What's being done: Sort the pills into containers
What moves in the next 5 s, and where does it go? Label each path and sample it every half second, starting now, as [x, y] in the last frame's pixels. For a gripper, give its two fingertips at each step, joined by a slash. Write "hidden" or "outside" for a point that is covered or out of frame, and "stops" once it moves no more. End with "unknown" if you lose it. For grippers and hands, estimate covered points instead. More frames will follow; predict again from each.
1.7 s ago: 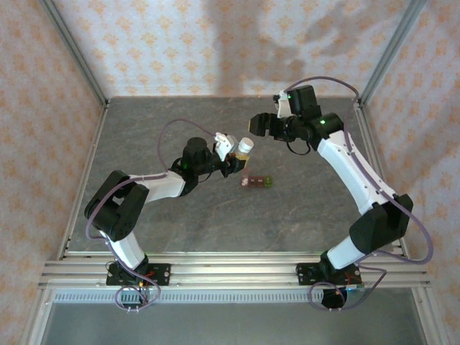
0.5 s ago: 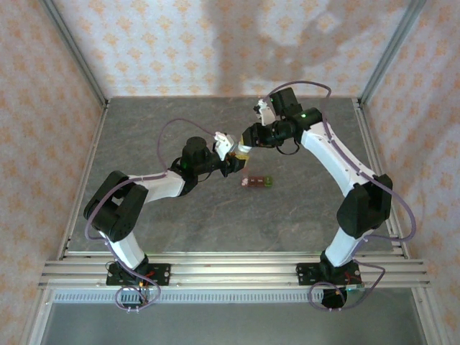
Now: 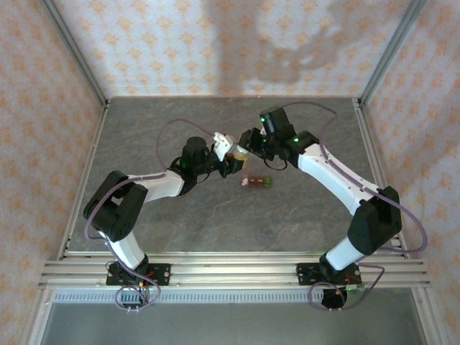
robot's left gripper: [241, 151]/[247, 158] [243, 145]/[249, 153] [244, 143]/[249, 151] [244, 144]/[249, 151] [244, 144]/[250, 151] [243, 144]/[249, 151] [234, 143]/[249, 160] [224, 142]/[242, 158] [219, 138]/[240, 151] [207, 141]/[230, 152] [205, 138]/[228, 148]
robot's right gripper: [242, 143]/[250, 147] [255, 129]/[273, 136] [248, 136]/[264, 139] [242, 136]/[257, 138] [240, 136]/[250, 138] [241, 134]/[248, 137] [248, 131]/[255, 134] [274, 139]/[281, 141] [290, 146]/[297, 148] [295, 155]/[303, 159] [292, 157]/[307, 165]

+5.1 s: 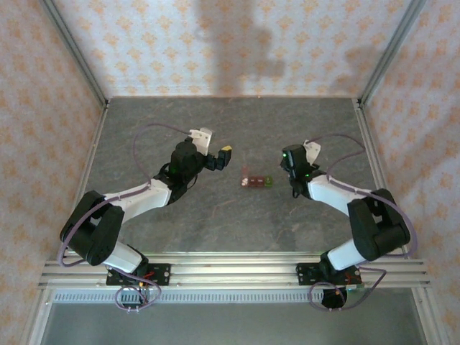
robot's left gripper: [204, 138]/[228, 147] [206, 133]/[229, 140] [226, 136]/[226, 136] [233, 147]/[233, 147] [240, 155]/[240, 155] [242, 158]/[242, 158] [241, 161]/[241, 161] [242, 161]/[242, 161] [244, 163]/[244, 163] [244, 174]/[244, 174] [244, 177]/[244, 177]
robot's right gripper: [292, 156]/[308, 164] [272, 136]/[290, 140] [263, 167]/[279, 170] [260, 177]/[276, 179] stops

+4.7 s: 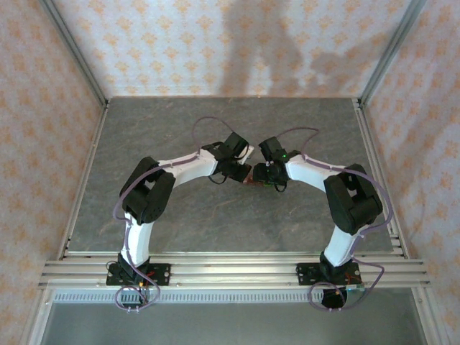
robot's left gripper: [244, 174]/[244, 174] [244, 179]/[244, 179] [246, 180]/[246, 180] [245, 180]/[245, 180] [245, 180]/[245, 180] [245, 180]/[245, 180] [245, 179]/[245, 179] [242, 161]/[248, 164] [202, 118]/[230, 125] [144, 132]/[173, 130] [132, 159]/[160, 156]
robot's right gripper: [258, 178]/[274, 179] [258, 178]/[274, 179] [258, 178]/[273, 179] [258, 178]/[273, 179] [258, 177]/[273, 179] [257, 177]/[273, 179] [257, 177]/[273, 178] [258, 175]/[274, 177] [274, 129]/[297, 135] [331, 126]/[353, 143] [334, 152]/[355, 167]

